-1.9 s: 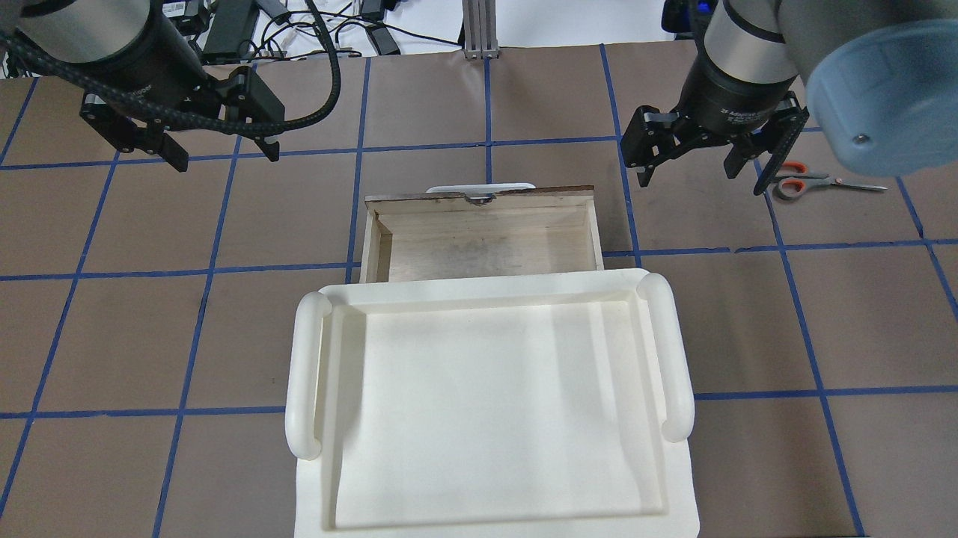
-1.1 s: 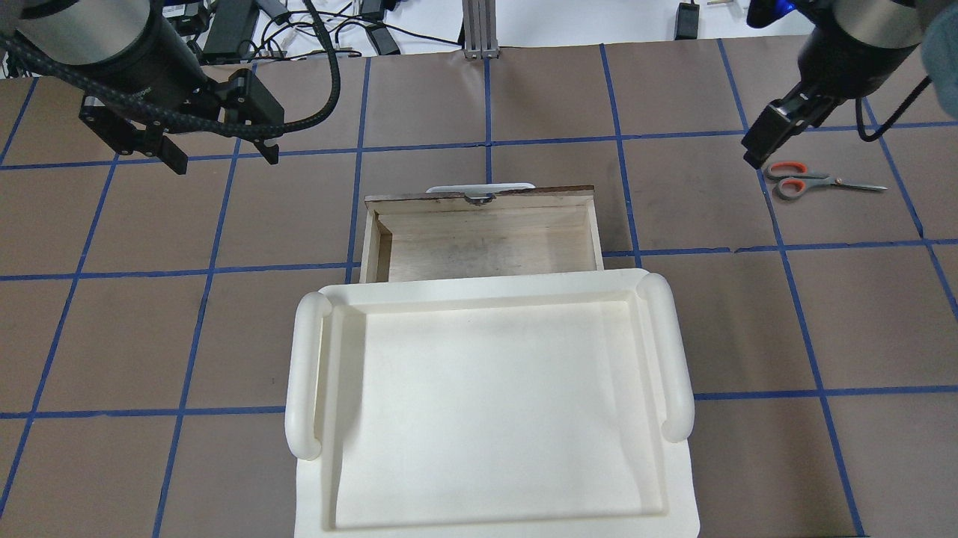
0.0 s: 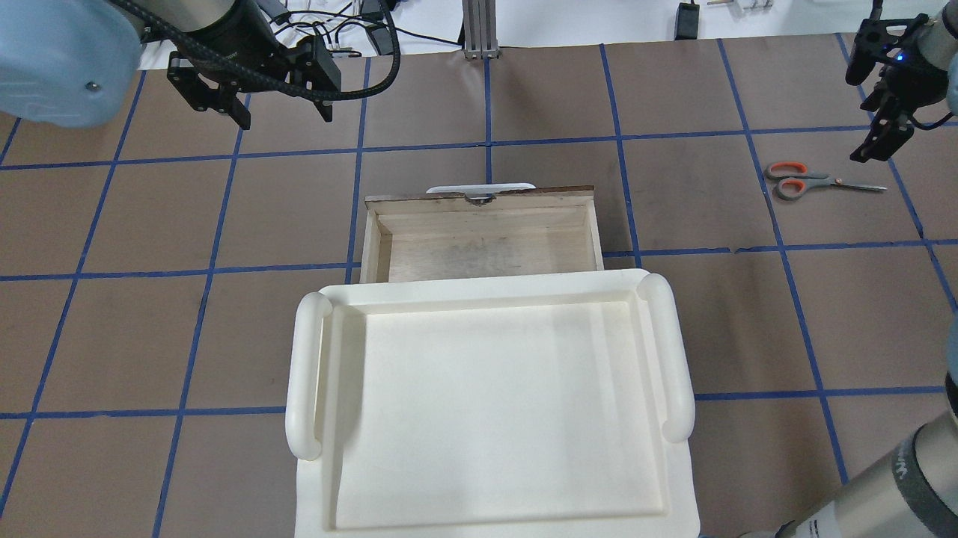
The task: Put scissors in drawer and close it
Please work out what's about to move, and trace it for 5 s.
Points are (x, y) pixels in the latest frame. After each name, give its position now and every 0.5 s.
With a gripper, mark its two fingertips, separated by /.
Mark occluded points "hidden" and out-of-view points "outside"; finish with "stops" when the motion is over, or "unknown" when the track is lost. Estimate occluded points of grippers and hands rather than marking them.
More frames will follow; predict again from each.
orange and grey scissors: (819, 181) (819, 181) (819, 181) (819, 181) (819, 181) (820, 182) (829, 166) (830, 121) (719, 124) (607, 136) (519, 197)
robot's left gripper: (249, 122)/(325, 114) (245, 127)/(321, 120) (237, 151)/(315, 144) (233, 157)/(312, 151) stops
robot's right gripper: (858, 156)/(869, 109) (841, 179)/(845, 136) (829, 196)/(828, 155) (830, 192)/(827, 153) (828, 194)/(825, 159) (833, 192)/(831, 173) (844, 175)/(843, 163) (852, 125)/(850, 111) (760, 110)/(760, 94) (620, 141)/(618, 124) (533, 203)/(530, 185)

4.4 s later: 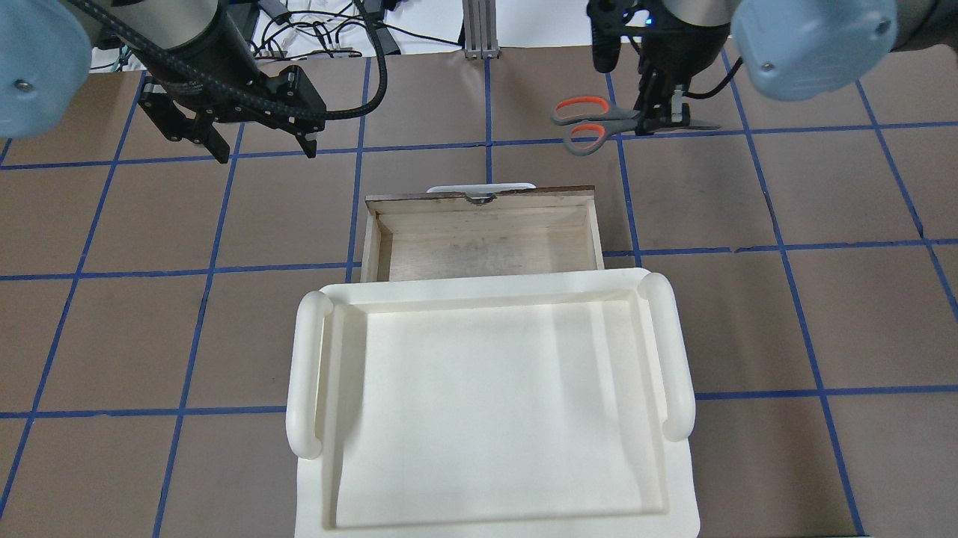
orange and grey scissors: (627, 126) (525, 186) (497, 233) (484, 249) (479, 258) stops
robot's right gripper: (644, 132)/(642, 115) (542, 190)/(539, 173) (513, 240)/(509, 223) (497, 255)/(493, 240) (494, 263)/(490, 248) (493, 267)/(490, 252) (483, 270)/(480, 218) (508, 208)/(535, 149) (579, 161)/(635, 126) (670, 146)/(739, 127) (685, 142)/(759, 138)

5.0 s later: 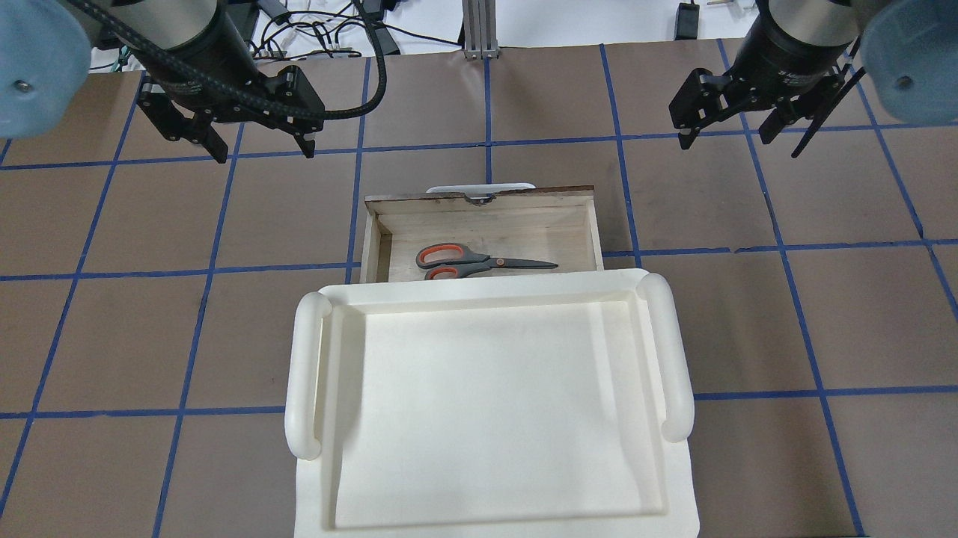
orange and grey scissors: (481, 263) (481, 263) (481, 263) (481, 263) (481, 263) (481, 263) (481, 263) (481, 263) (481, 270) (482, 290) hidden
wooden drawer with white handle: (482, 238) (482, 238) (482, 238) (482, 238) (482, 238) (482, 238) (482, 238) (482, 238) (482, 244) (484, 263) hidden
robot's left gripper: (227, 156)/(308, 150) (228, 156)/(308, 150) (230, 157)/(309, 151) (235, 159)/(314, 153) (288, 139)/(358, 131) (357, 127)/(419, 121) (402, 157)/(459, 151) (422, 175)/(476, 169) (429, 190)/(484, 185) (428, 223)/(486, 217) (419, 274)/(481, 270)
robot's right gripper: (686, 143)/(760, 138) (683, 140)/(758, 138) (681, 146)/(757, 143) (653, 155)/(730, 152) (649, 156)/(726, 153) (648, 156)/(724, 153) stops

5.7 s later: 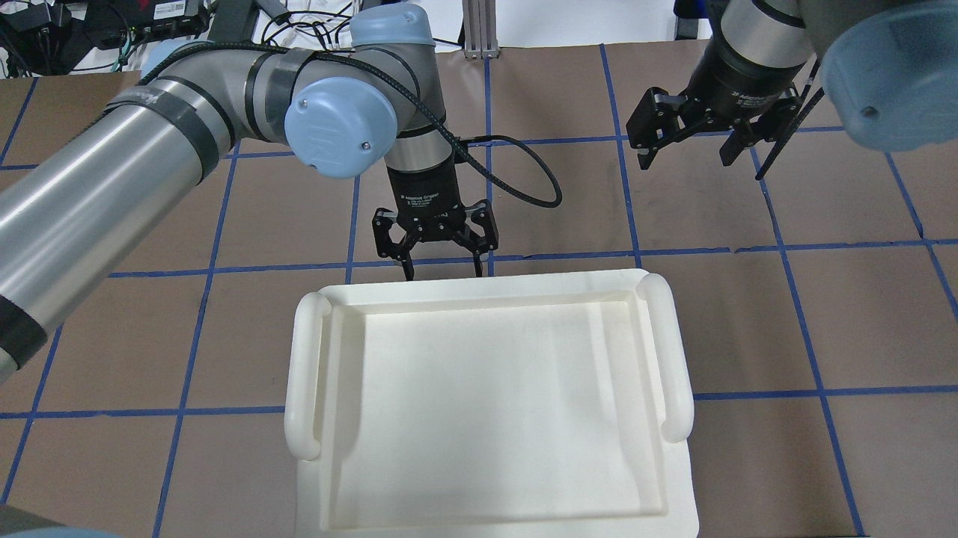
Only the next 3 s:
robot's left gripper: (412, 275)/(476, 271) (372, 185)/(446, 182) (276, 193)/(364, 194) (246, 182)/(333, 176) (240, 162)/(326, 153) stops
robot's right gripper: (645, 163)/(720, 160) (645, 163)/(720, 160) (645, 164)/(720, 160) (645, 164)/(720, 161) (646, 164)/(721, 161) (666, 167)/(746, 161) (674, 171)/(754, 164)

